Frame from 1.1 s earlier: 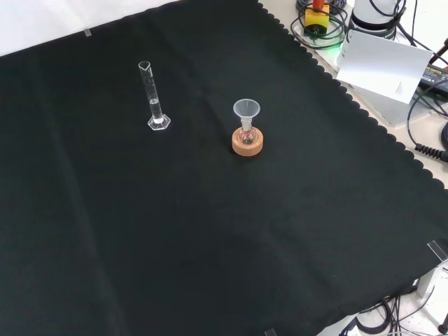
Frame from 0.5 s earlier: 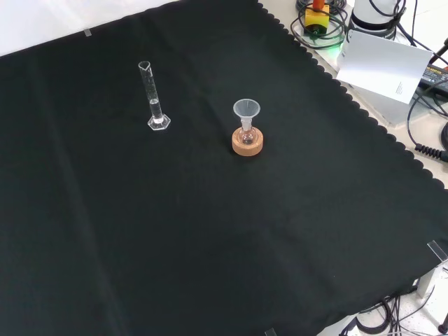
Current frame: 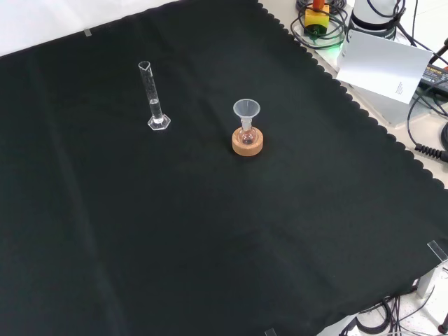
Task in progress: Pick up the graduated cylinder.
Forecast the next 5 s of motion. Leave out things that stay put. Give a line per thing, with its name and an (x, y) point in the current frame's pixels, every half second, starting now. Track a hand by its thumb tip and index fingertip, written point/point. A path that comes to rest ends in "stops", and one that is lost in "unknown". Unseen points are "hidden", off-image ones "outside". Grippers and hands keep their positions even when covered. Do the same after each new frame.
five-fingered robot hand: outside outside outside (176, 22)/(132, 9) (168, 25)/(122, 10) (165, 42)/(118, 28) (164, 59)/(117, 48) (165, 71)/(119, 61) (166, 81)/(120, 73) (166, 89)/(122, 83) (169, 93)/(126, 88)

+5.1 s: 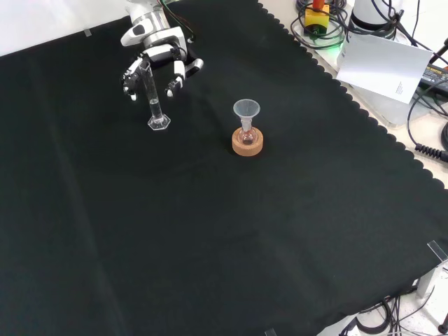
clear graduated cylinder: (153, 97) (153, 97) (153, 97) (153, 97) (153, 97) (153, 97) (153, 97) (152, 97) (151, 96) (152, 94) (151, 87)
five-fingered robot hand: (169, 93)/(127, 89) (169, 94)/(130, 92) (168, 98)/(130, 97) (168, 98)/(131, 97) (166, 98)/(131, 96) (165, 97)/(132, 97) (164, 98)/(134, 98) (161, 98)/(134, 100) (159, 100)/(137, 102) (158, 101)/(141, 102) (159, 95)/(142, 97)

